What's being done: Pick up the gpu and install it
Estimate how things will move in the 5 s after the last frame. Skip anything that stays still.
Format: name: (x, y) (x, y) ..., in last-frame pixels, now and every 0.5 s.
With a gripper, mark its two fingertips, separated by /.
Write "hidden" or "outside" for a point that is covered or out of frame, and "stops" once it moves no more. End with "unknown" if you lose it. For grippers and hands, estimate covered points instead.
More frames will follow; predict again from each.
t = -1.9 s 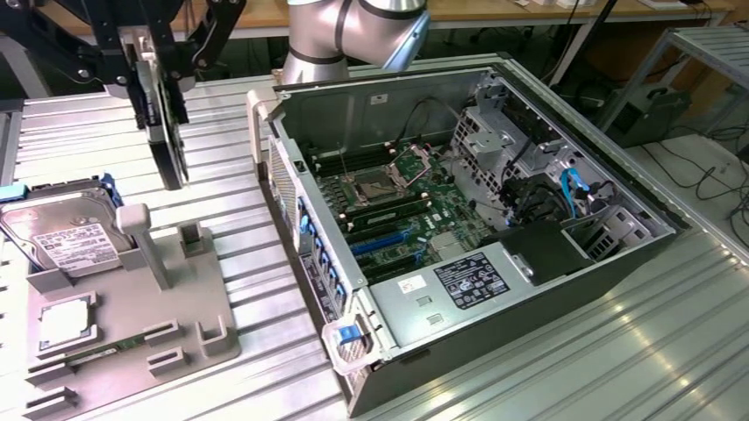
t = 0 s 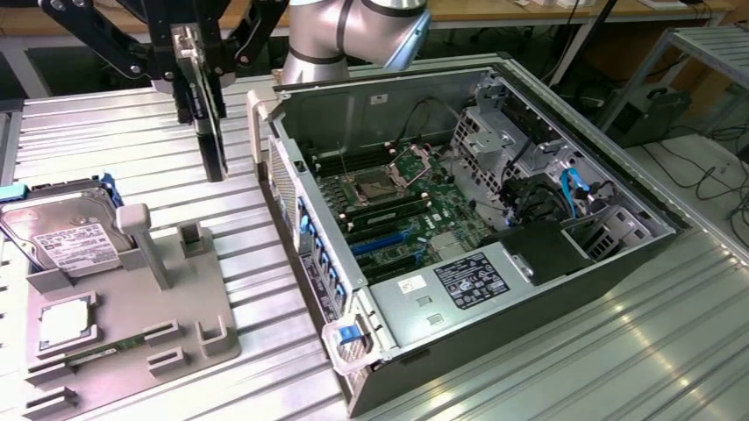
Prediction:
graphics card with black fan: (201, 103) (216, 101) (229, 100) (239, 100) (251, 99) (264, 99) (276, 99) (286, 99) (296, 99) (305, 99) (312, 99)
gripper: (219, 113)/(194, 116) (231, 111)/(206, 114) (240, 110)/(217, 113) (248, 109)/(225, 112) (258, 108)/(235, 112) (270, 107)/(247, 110) (282, 106)/(260, 109) (292, 105)/(270, 108) (301, 104)/(280, 107) (308, 103)/(287, 106) (313, 102)/(293, 105)

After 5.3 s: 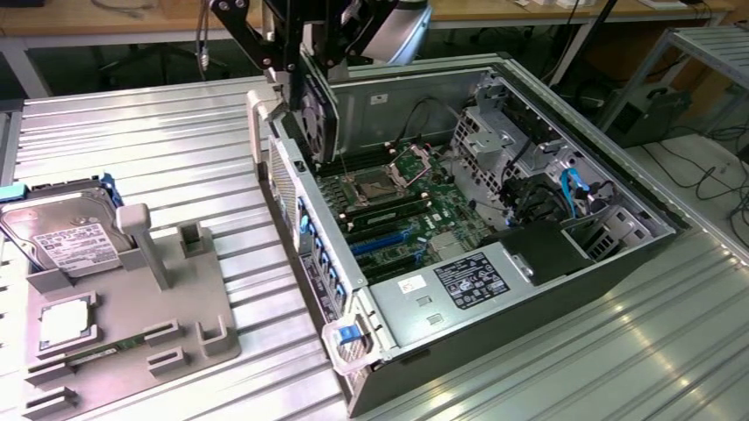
graphics card with black fan: (316, 98) (325, 97) (334, 95) (343, 94) (353, 93) (362, 91) (372, 89) (384, 87) (396, 85) (405, 83) (414, 82)
gripper: (317, 101)/(297, 105) (325, 101)/(305, 104) (333, 99)/(314, 103) (340, 99)/(321, 102) (351, 97)/(332, 100) (361, 96)/(342, 99) (370, 95)/(352, 98) (382, 93)/(364, 96) (392, 92)/(375, 95) (403, 90)/(386, 93) (410, 89)/(394, 92)

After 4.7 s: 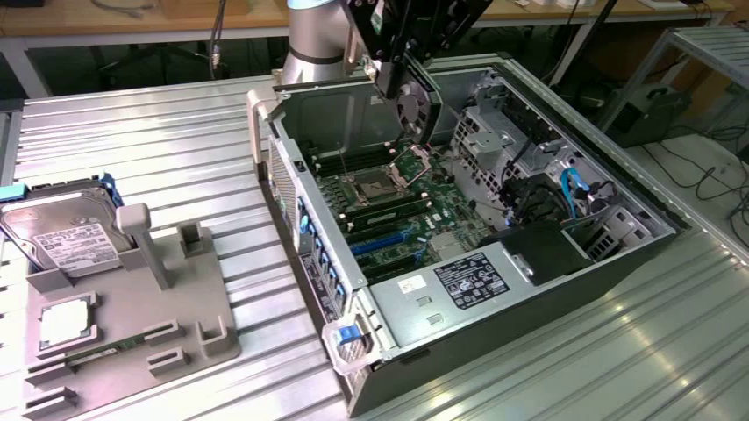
graphics card with black fan: (408, 83) (418, 81) (428, 80) (439, 78) (445, 78) (452, 77) (459, 76) (465, 76) (472, 75) stops
gripper: (406, 90)/(390, 93) (413, 89)/(397, 91) (425, 87)/(409, 90) (435, 86)/(419, 89) (443, 85)/(428, 87) (454, 83)/(439, 86) (465, 82)/(451, 85) (471, 82)/(457, 84) stops

